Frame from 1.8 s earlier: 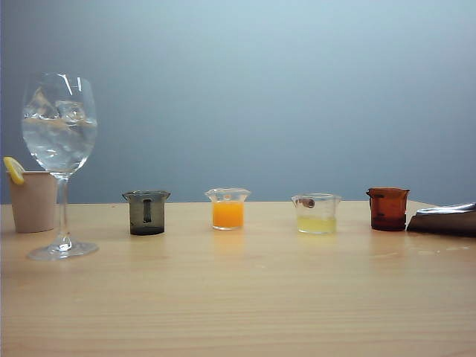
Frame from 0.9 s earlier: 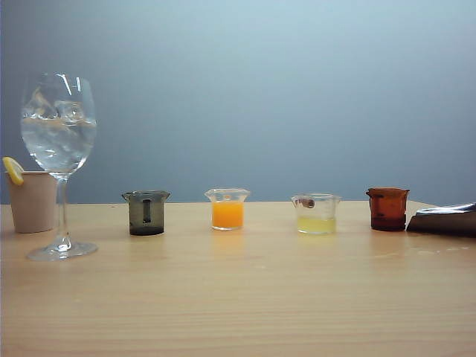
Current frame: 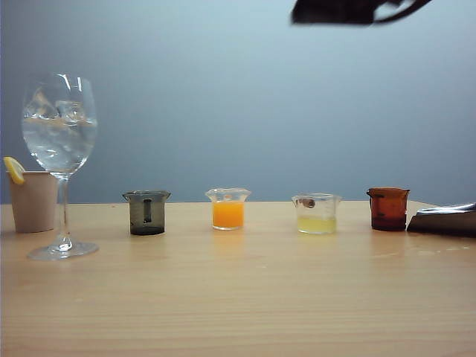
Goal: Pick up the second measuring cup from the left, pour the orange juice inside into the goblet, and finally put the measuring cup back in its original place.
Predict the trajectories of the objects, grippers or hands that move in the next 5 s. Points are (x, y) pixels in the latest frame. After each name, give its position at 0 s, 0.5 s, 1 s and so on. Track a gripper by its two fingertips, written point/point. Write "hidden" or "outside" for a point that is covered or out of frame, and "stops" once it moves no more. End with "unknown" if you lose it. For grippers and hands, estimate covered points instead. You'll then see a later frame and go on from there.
clear measuring cup for orange juice: (228, 209) (228, 209) (228, 209) (228, 209) (228, 209) (228, 209) (228, 209) (228, 209) (228, 209) (228, 193) (225, 151)
robot's right gripper: (286, 23)/(289, 24) (248, 132)/(251, 132) (180, 179)/(239, 182) (196, 211)/(248, 211) (210, 212)/(257, 213) (202, 215)/(247, 216) (203, 215)/(248, 217) (204, 213)/(248, 215) (213, 212)/(239, 214) (212, 211)/(239, 213) (208, 159)/(235, 162)

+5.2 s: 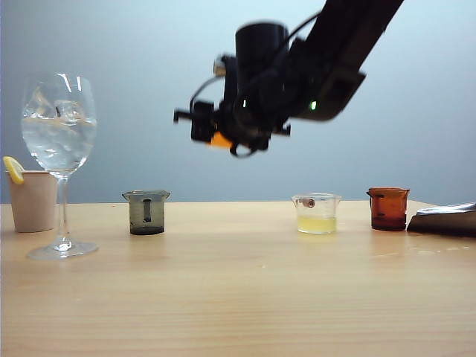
clear measuring cup for orange juice: (223, 128) (205, 77) (167, 53) (153, 48) (138, 47) (122, 48) (116, 53) (112, 55) (110, 56) (99, 55) (92, 54)
robot's left gripper: outside outside outside (3, 14)/(3, 14) (5, 11)/(5, 11) (6, 10)/(6, 10) stops
robot's right gripper: (204, 132)/(231, 137) (180, 76)/(207, 85) (141, 51)/(170, 61) (122, 41)/(152, 48) (104, 38)/(133, 45) (95, 53)/(124, 58) (87, 60)/(117, 62) (87, 62)/(116, 61) (85, 63)/(114, 62) (78, 65)/(105, 60) (70, 65)/(96, 56)

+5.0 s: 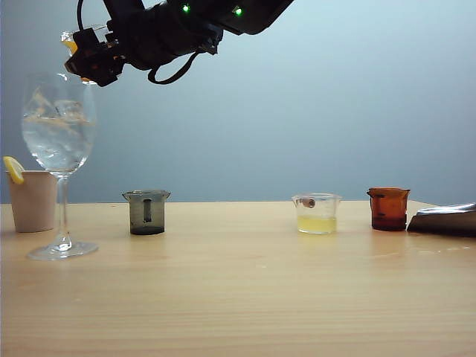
clear measuring cup for orange juice: (92, 54) (91, 53) (90, 51) (90, 50) (91, 49) (90, 48) (85, 49) stops
robot's right gripper: (70, 65)/(96, 56) (70, 68)/(94, 53) (72, 69)/(93, 52) (73, 71)/(91, 49) (75, 73)/(90, 48) (78, 75)/(90, 47) (76, 75)/(84, 44) (76, 75)/(81, 43) (75, 75)/(77, 41) (76, 75)/(73, 39) (77, 71)/(71, 34)

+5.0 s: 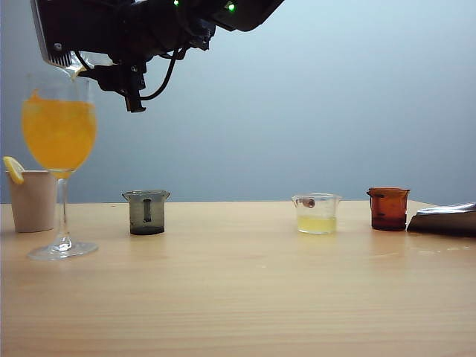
clear measuring cup for orange juice: (83, 48) (82, 45) (119, 44) (189, 48) (203, 110) (208, 156) (213, 184) (209, 190) (207, 202) (210, 208) (205, 209)
robot's right gripper: (78, 73)/(71, 35) (73, 69)/(73, 34) (101, 63)/(120, 43) (171, 44)/(195, 40) (192, 120)/(219, 119) (192, 157)/(222, 156) (200, 189)/(230, 188) (196, 195)/(224, 194) (193, 206)/(221, 206) (195, 214)/(223, 214) (184, 215)/(232, 216)

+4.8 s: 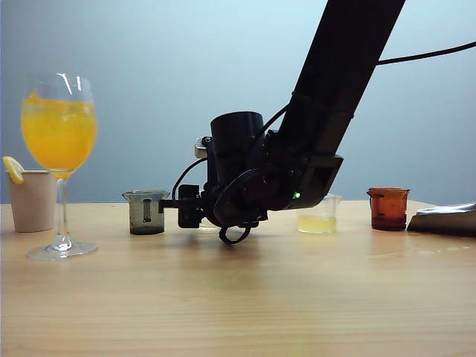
clear measuring cup for orange juice: (210, 209) (198, 210) (197, 210) (199, 210) (202, 211) stops
robot's left gripper: (6, 12)/(6, 12) (6, 12)/(6, 12) (6, 12)/(6, 12) (5, 14)/(5, 14) (5, 14)/(5, 14) (5, 14)/(5, 14) (5, 14)/(5, 14) outside outside outside outside
robot's right gripper: (195, 214)/(223, 214) (178, 216)/(227, 215) (178, 216)/(228, 217) (187, 216)/(223, 217) (184, 217)/(232, 218) (179, 207)/(227, 204) (181, 215)/(231, 210) (231, 139)/(235, 139) (302, 13)/(305, 14) (345, 31)/(348, 32) (345, 32)/(348, 32)

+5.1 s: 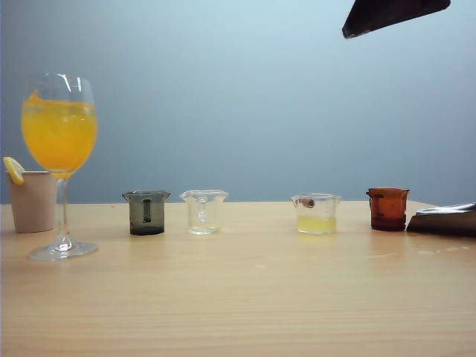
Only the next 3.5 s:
robot's right gripper: (345, 32)/(348, 32) (345, 32)/(348, 33) (345, 33)/(348, 33) (345, 33)/(348, 33) (439, 29)/(442, 29) outside outside outside

